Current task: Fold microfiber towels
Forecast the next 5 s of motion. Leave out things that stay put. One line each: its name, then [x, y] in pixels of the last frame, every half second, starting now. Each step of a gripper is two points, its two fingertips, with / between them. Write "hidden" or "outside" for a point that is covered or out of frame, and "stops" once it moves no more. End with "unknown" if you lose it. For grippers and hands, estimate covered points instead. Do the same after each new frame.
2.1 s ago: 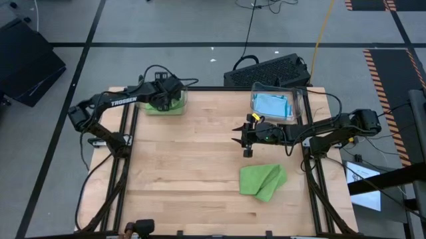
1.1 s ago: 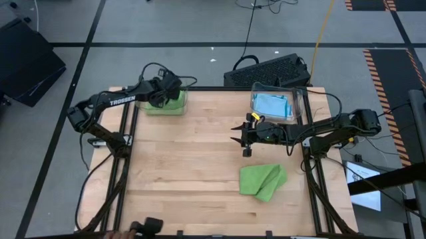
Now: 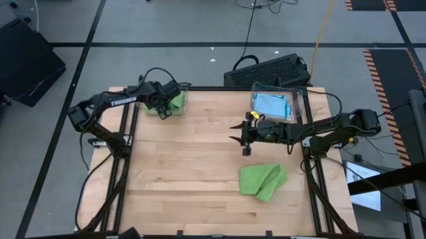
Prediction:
robot's left gripper: [155, 97]/[160, 106] [154, 104]/[156, 106] [150, 86]/[150, 86] [148, 90]/[147, 96] [150, 88]/[152, 96] [152, 98]/[158, 104] [153, 101]/[160, 104] [162, 104]/[166, 105] [158, 106]/[168, 107] [157, 106]/[167, 106] [165, 99]/[165, 99]

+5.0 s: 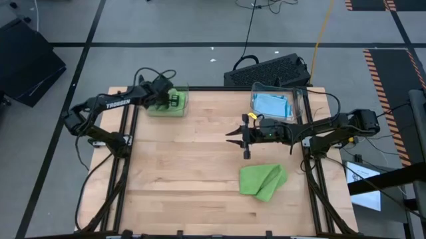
robot's left gripper: [165, 99]/[165, 99] [168, 83]/[168, 83] [158, 101]/[163, 101] [161, 101]/[169, 106] [150, 100]/[158, 107] [149, 100]/[156, 107] [153, 104]/[154, 105] [152, 93]/[152, 94] [159, 83]/[159, 83] [161, 91]/[161, 91] [155, 103]/[155, 103]

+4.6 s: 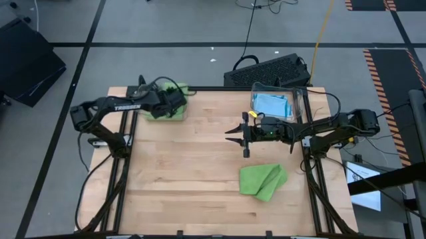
robot's left gripper: [161, 94]/[161, 94] [155, 104]/[155, 105] [147, 103]/[148, 106] [145, 95]/[152, 102] [158, 100]/[158, 100] [154, 112]/[154, 112] [158, 104]/[159, 104] [159, 110]/[160, 110] [159, 95]/[159, 95] [163, 107]/[163, 107] [163, 99]/[164, 99]

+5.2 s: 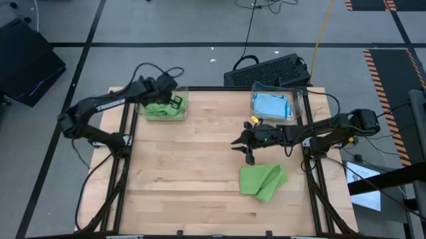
robot's left gripper: [167, 96]/[168, 96] [204, 130]/[204, 131] [232, 175]/[233, 181] [243, 180]/[243, 190] [244, 185]/[244, 195] [244, 185]/[244, 195] [243, 184]/[243, 193] [246, 191]/[245, 201] [241, 185]/[241, 193] [241, 189]/[241, 189] [243, 183]/[243, 184]
robot's right gripper: [231, 147]/[231, 143] [242, 173]/[242, 168] [251, 186]/[252, 179] [259, 194]/[259, 187] [257, 193]/[257, 187] [257, 194]/[257, 188] [259, 196]/[259, 190] [260, 198]/[260, 191] [260, 198]/[260, 191] [261, 198]/[260, 191] [245, 197]/[246, 190]

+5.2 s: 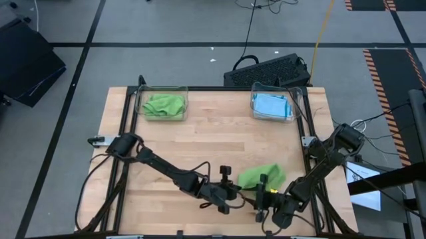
green microfiber towel: [262, 181] [256, 182] [251, 181] [249, 181] [247, 182] [246, 182] [244, 181] [242, 179] [240, 175] stops
robot's left gripper: [241, 187]/[241, 187] [239, 190]/[239, 191] [240, 194]/[240, 194] [236, 185]/[236, 187] [240, 180]/[241, 193] [234, 181]/[235, 188] [231, 175]/[231, 176] [228, 158]/[228, 158] [230, 151]/[230, 152] [231, 150]/[231, 150] [231, 154]/[231, 154]
robot's right gripper: [242, 197]/[243, 190] [247, 198]/[249, 188] [242, 185]/[245, 177] [243, 185]/[243, 185] [241, 183]/[241, 183] [241, 183]/[241, 183] [245, 180]/[246, 177] [251, 200]/[251, 192] [236, 201]/[236, 192] [235, 192]/[236, 184] [239, 182]/[239, 181]

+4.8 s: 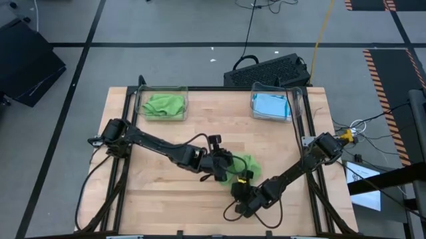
green microfiber towel: [240, 173] [243, 173] [245, 173] [241, 175] [243, 182] [245, 189] [245, 190] [245, 190] [245, 184] [244, 157] [244, 130]
robot's left gripper: [231, 152]/[231, 152] [229, 155]/[229, 155] [226, 157]/[226, 157] [205, 147]/[205, 147] [206, 158]/[206, 158] [209, 161]/[209, 161] [209, 161]/[209, 161] [210, 162]/[210, 162] [210, 162]/[210, 162] [213, 149]/[213, 149] [208, 107]/[208, 108]
robot's right gripper: [235, 188]/[236, 182] [247, 185]/[247, 185] [260, 181]/[260, 181] [271, 194]/[271, 194] [264, 195]/[264, 195] [258, 207]/[257, 198] [252, 231]/[250, 221] [251, 225]/[250, 215] [247, 218]/[247, 216] [255, 182]/[255, 182] [274, 119]/[274, 119]

